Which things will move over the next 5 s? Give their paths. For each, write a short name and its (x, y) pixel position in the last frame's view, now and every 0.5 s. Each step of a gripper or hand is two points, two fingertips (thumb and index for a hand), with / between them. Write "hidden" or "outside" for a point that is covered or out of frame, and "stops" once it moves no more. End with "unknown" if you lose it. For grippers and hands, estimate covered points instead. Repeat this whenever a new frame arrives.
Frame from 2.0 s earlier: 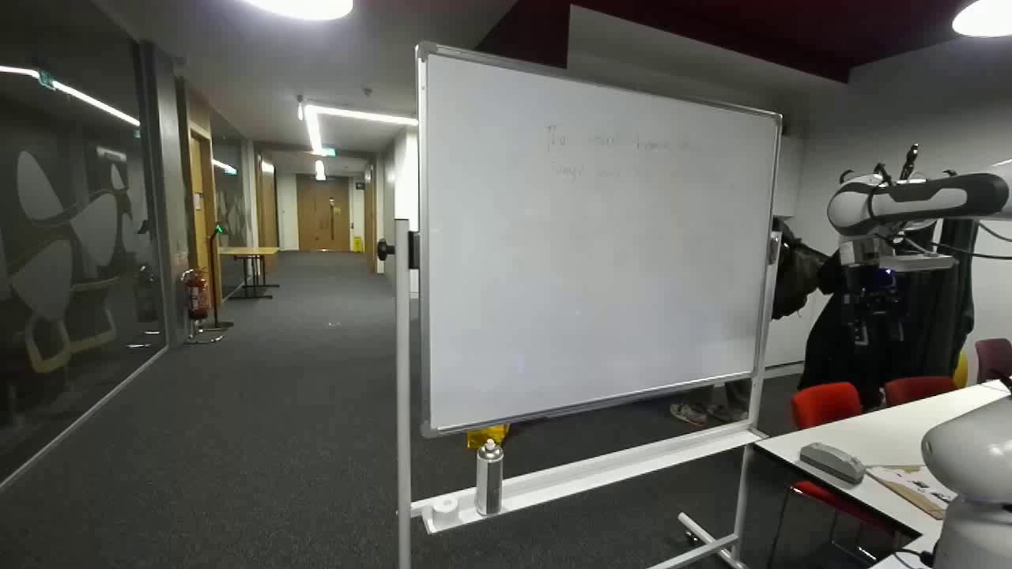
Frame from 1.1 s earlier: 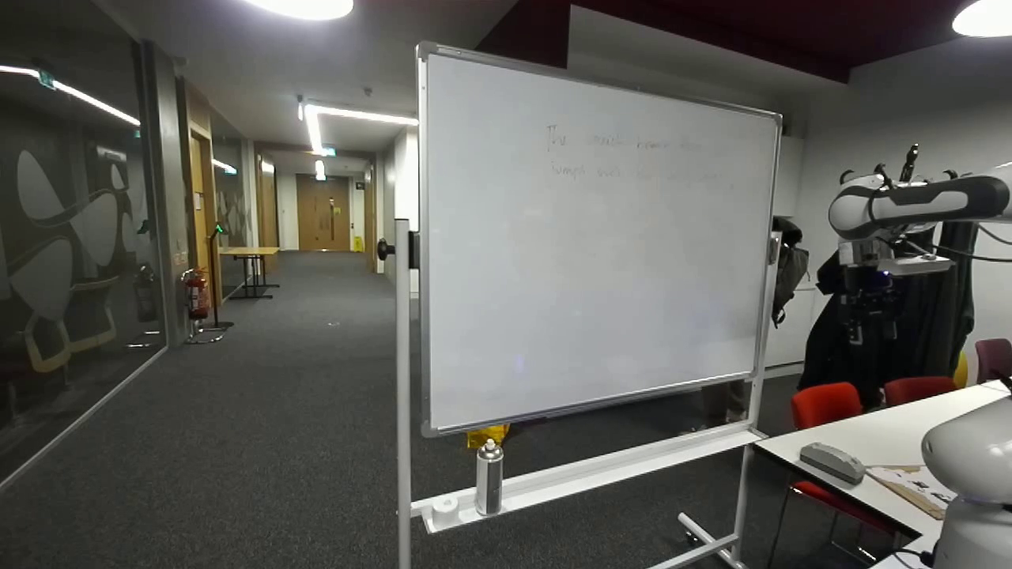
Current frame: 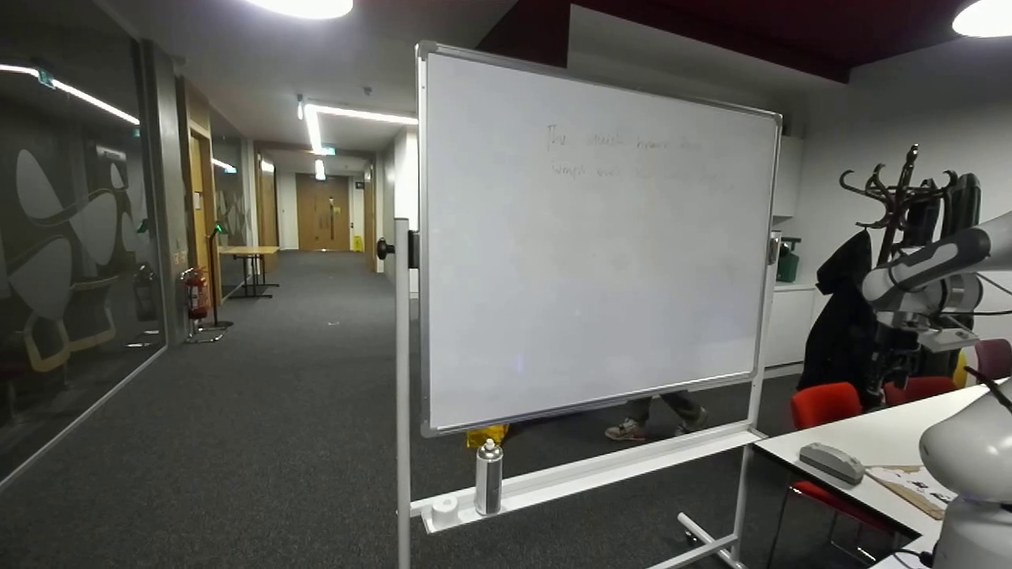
gripper: (899, 387)/(875, 392) (891, 381)/(868, 388) (882, 405)/(858, 414) (887, 425)/(864, 435) (884, 427)/(861, 437) (866, 426)/(845, 437) (867, 434)/(846, 445) (860, 438)/(838, 448) (849, 441)/(830, 452) (846, 447)/(831, 457) (845, 452)/(835, 459)

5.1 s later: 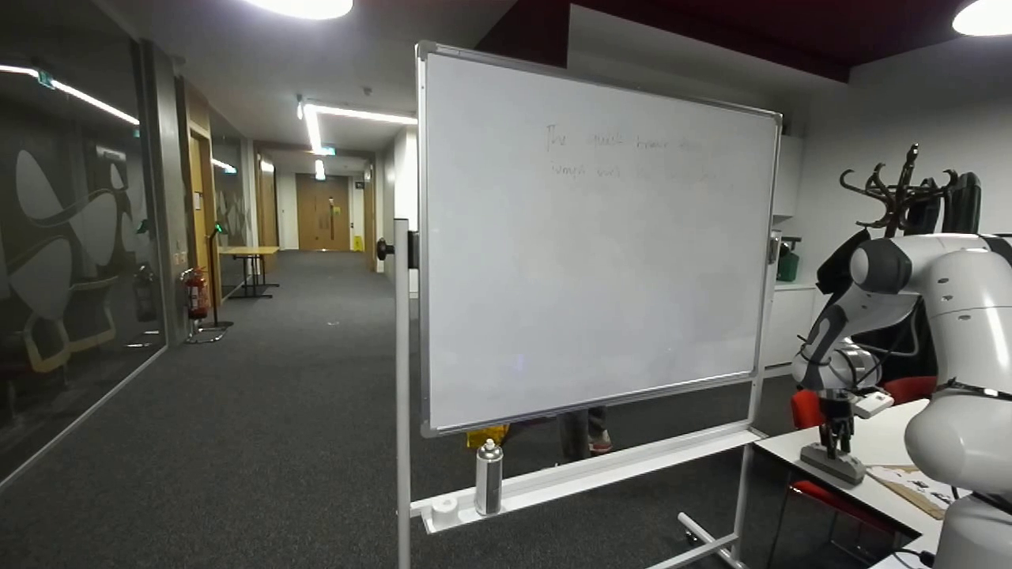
grey whiteboard eraser: (832, 463) (832, 463) (837, 459) (842, 455) (852, 440) (863, 423) (848, 416) (846, 417) (846, 417) (836, 413) (819, 379)
gripper: (846, 451)/(835, 459) (846, 447)/(832, 457) (843, 454)/(831, 463) (847, 451)/(837, 458) (871, 432)/(860, 440) (873, 415)/(862, 426) (855, 407)/(845, 420) (852, 409)/(842, 421) (853, 409)/(842, 421) (844, 407)/(834, 419) (825, 373)/(815, 385)

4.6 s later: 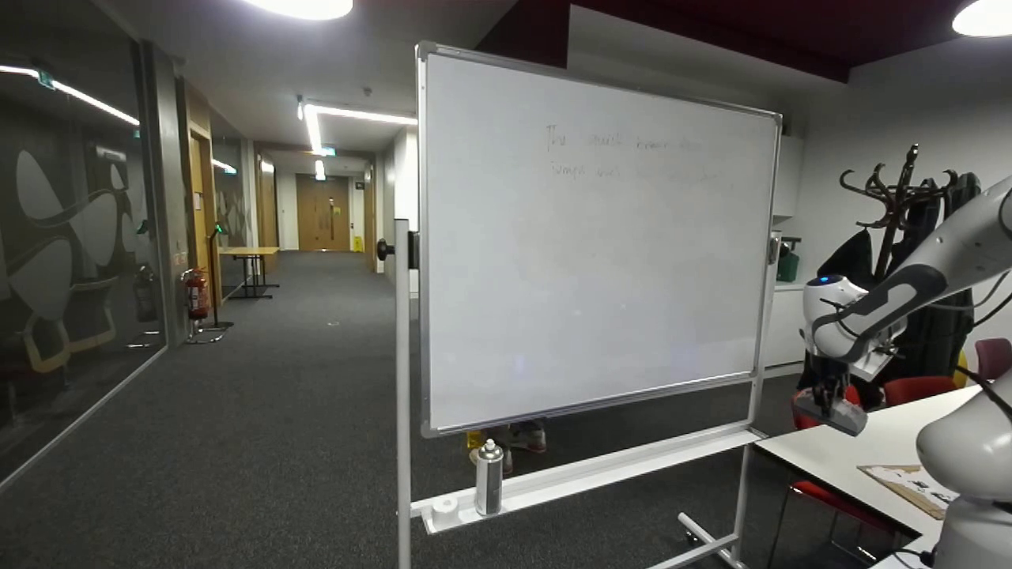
grey whiteboard eraser: (830, 411) (816, 371) (787, 343) (780, 341) (765, 324) (742, 296) (701, 244) (686, 217) (681, 211) (667, 195) (660, 184)
yellow shopping bag: (487, 398) hidden (403, 338) (315, 373) (288, 448) (250, 524) (114, 564) hidden hidden hidden hidden
human hand on the right: outside outside outside (308, 305)/(315, 313) (270, 383)/(280, 390) (231, 462)/(245, 466) outside outside outside outside outside
gripper: (838, 404)/(828, 415) (823, 364)/(814, 376) (795, 334)/(788, 346) (787, 333)/(780, 343) (785, 335)/(778, 344) (752, 288)/(740, 295) (709, 240)/(695, 245) (696, 216)/(683, 221) (691, 208)/(677, 214) (676, 197)/(662, 203) (669, 183)/(655, 189)

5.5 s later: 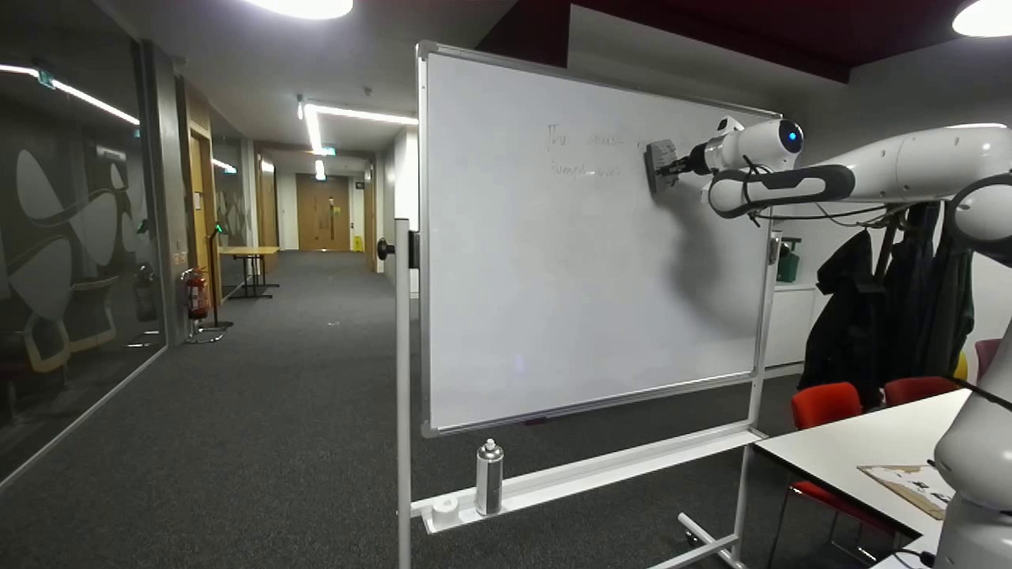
grey whiteboard eraser: (661, 166) (655, 161) (669, 151) (679, 146) (675, 147) (665, 151) (662, 155) (677, 153) (712, 161) (705, 163) (692, 165)
gripper: (671, 167)/(656, 172) (664, 161)/(650, 167) (675, 151)/(660, 156) (691, 146)/(675, 148) (686, 146)/(671, 149) (669, 153)/(655, 158) (668, 154)/(655, 160) (683, 155)/(670, 156) (726, 166)/(711, 165) (722, 166)/(707, 166) (697, 167)/(683, 170)

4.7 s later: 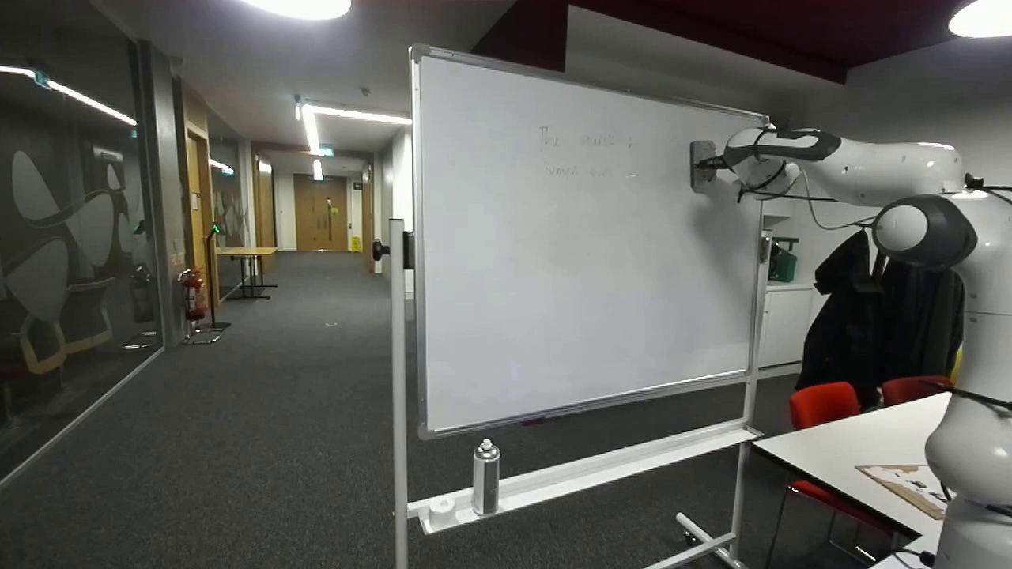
grey whiteboard eraser: (702, 164) (685, 166) (694, 169) (720, 185) (728, 195) (708, 188) (678, 179) (649, 177) (659, 164) (702, 147) (680, 147)
gripper: (711, 165)/(696, 167) (694, 167)/(680, 171) (704, 171)/(689, 172) (731, 190)/(717, 189) (738, 200)/(724, 198) (718, 189)/(704, 191) (683, 179)/(670, 183) (657, 177)/(644, 184) (669, 166)/(655, 172) (715, 148)/(700, 152) (689, 148)/(675, 153)

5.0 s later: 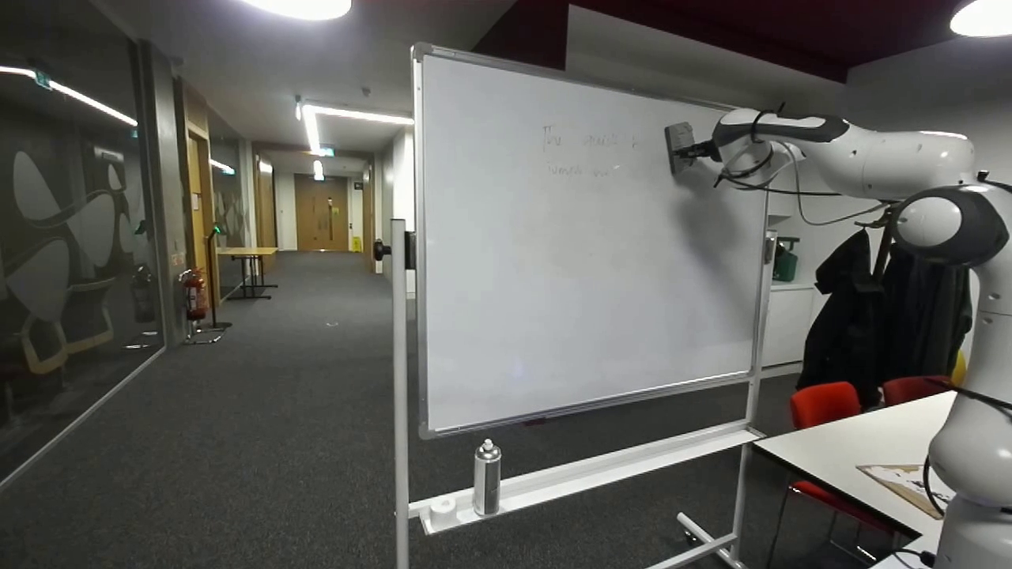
grey whiteboard eraser: (680, 147) (622, 160) (609, 169) (623, 160) (637, 150) (640, 151) (634, 168) (628, 182) (618, 187) (607, 185) (607, 185)
gripper: (689, 148)/(675, 153) (630, 159)/(618, 166) (618, 166)/(608, 175) (650, 145)/(638, 152) (660, 143)/(647, 150) (650, 150)/(638, 158) (642, 166)/(630, 176) (638, 184)/(628, 195) (629, 183)/(620, 196) (618, 182)/(609, 195) (618, 182)/(609, 195)

